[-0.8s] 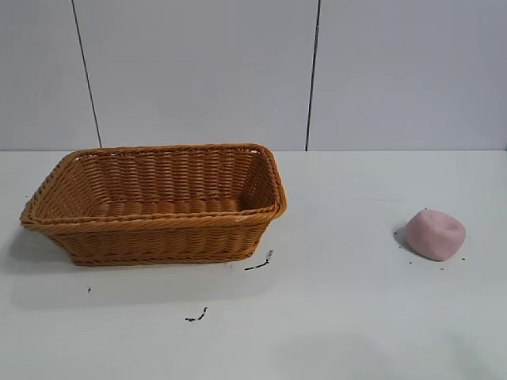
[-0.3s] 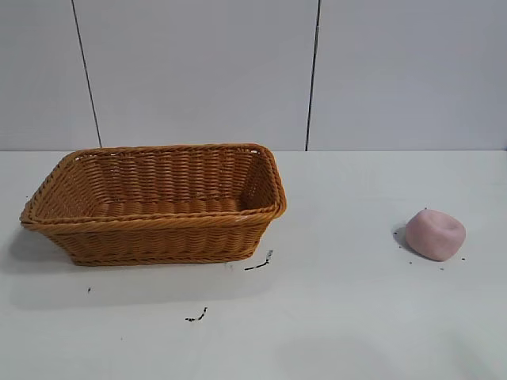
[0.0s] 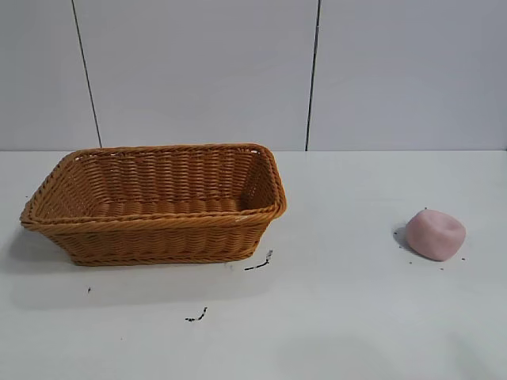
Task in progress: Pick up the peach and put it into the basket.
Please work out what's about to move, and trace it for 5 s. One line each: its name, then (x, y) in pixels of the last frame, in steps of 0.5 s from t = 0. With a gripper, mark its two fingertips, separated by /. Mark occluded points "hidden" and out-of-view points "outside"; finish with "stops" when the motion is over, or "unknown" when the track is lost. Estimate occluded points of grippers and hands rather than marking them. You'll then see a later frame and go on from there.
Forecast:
pink peach: (435, 234) (435, 234) (435, 234) (435, 234) (435, 234) (439, 226) (435, 152) (354, 76) (245, 107) (190, 178) (185, 207)
black robot gripper: outside outside (454, 158)/(505, 157) (433, 184)/(499, 182) (417, 222)/(481, 221) (428, 235)/(462, 231) (432, 161)/(446, 153) (350, 85)/(364, 77) (243, 118)/(255, 108) (185, 184)/(210, 169) (170, 189)/(235, 167)

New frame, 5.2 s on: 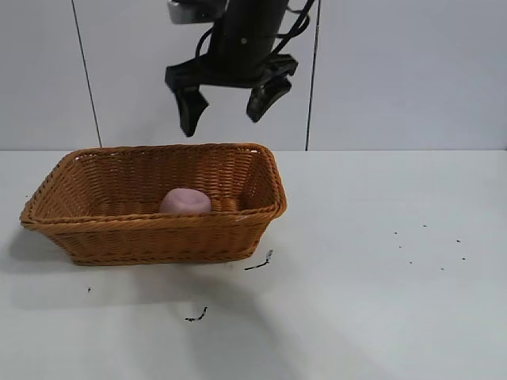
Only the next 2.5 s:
black robot gripper: (189, 136)/(254, 122) (337, 102)/(401, 98) (388, 93)/(458, 90) outside outside outside

